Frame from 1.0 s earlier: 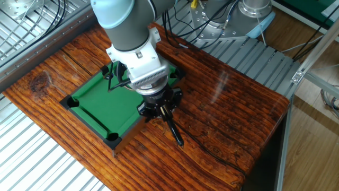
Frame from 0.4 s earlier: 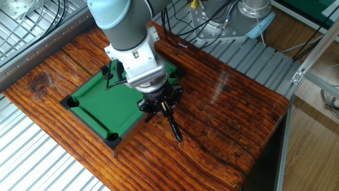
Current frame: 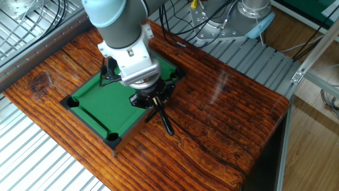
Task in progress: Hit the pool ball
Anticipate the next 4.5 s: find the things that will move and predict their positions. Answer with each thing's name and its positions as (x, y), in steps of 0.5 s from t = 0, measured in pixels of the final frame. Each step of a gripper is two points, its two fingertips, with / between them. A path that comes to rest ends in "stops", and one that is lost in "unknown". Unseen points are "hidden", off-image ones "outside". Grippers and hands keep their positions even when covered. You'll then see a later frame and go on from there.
wooden pool cue with black handle: (150, 88) (149, 89) (137, 95) (123, 102) (116, 112) (112, 124) (113, 125) (114, 123) (116, 124) (117, 125)
gripper: (162, 106)/(161, 106) (161, 107)/(160, 107) (143, 114)/(143, 114) (119, 121)/(119, 121) (109, 131)/(108, 131) (105, 143)/(105, 143) (108, 142)/(105, 141) (113, 141)/(104, 139) (114, 142)/(102, 139) (116, 141)/(103, 138)

